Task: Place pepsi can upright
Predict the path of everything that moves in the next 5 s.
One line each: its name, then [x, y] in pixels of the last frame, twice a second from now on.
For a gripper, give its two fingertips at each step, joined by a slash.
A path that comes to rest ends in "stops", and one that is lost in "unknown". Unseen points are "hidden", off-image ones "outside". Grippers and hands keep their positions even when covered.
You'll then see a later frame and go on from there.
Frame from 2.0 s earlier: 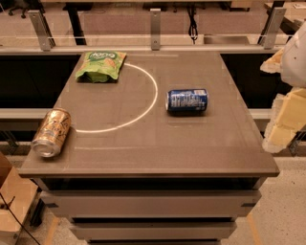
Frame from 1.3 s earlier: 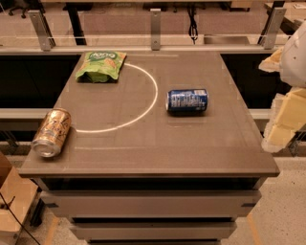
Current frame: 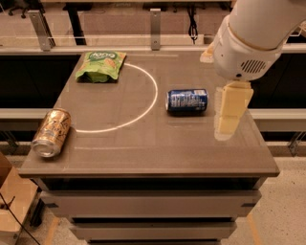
blue Pepsi can: [187, 100] [187, 100] [187, 100] [187, 100] [187, 100] [187, 100] [187, 100] [187, 98] [186, 95] [188, 87] [195, 67]
robot gripper: [222, 138]/[202, 59] [215, 126]/[197, 54] [207, 119]/[192, 54] [201, 116]/[187, 58] [197, 118]/[185, 67] [197, 121]/[187, 76] [195, 123]/[187, 84] [191, 118]/[186, 86] [188, 112]/[185, 88] [188, 102]/[185, 83] [193, 85]/[188, 62]

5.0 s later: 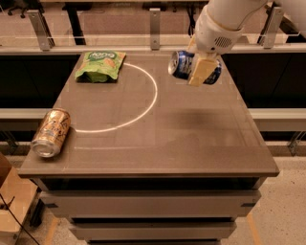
blue Pepsi can: [195, 67] [204, 53] [209, 47] [206, 51] [203, 56] [200, 63] [197, 70] [191, 75] [186, 80] [182, 85] [179, 92]
robot gripper: [193, 85]/[188, 62] [199, 72]/[194, 47] [202, 65]/[198, 39] [198, 67]/[196, 43] [193, 71]/[191, 49] [189, 76]/[188, 55] [185, 80]/[185, 60] [179, 85]/[181, 65] [174, 89]/[176, 70] [170, 94]/[173, 75] [167, 100]/[170, 81]

